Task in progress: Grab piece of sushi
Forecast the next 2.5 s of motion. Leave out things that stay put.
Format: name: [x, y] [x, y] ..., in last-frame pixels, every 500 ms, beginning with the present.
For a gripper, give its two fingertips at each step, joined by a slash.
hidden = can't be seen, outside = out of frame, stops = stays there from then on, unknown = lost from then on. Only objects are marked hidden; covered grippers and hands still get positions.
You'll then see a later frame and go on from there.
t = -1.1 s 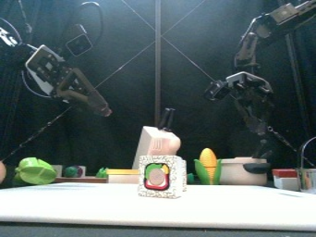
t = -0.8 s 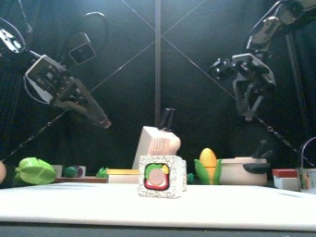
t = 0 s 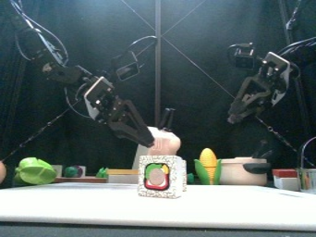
white sushi roll piece: [171, 175] [171, 175] [171, 175] [174, 175] [176, 174] [179, 174]
left gripper: [150, 146]/[153, 143] [158, 163]/[160, 161] [159, 165]/[161, 163] [162, 166]/[166, 164] [166, 167]/[170, 165] [170, 168]/[174, 166]
right gripper: [229, 120]/[233, 122] [229, 136]/[232, 138] [227, 135]/[230, 137] [227, 137]/[231, 139] [228, 140]/[232, 142] [229, 143]/[233, 144]

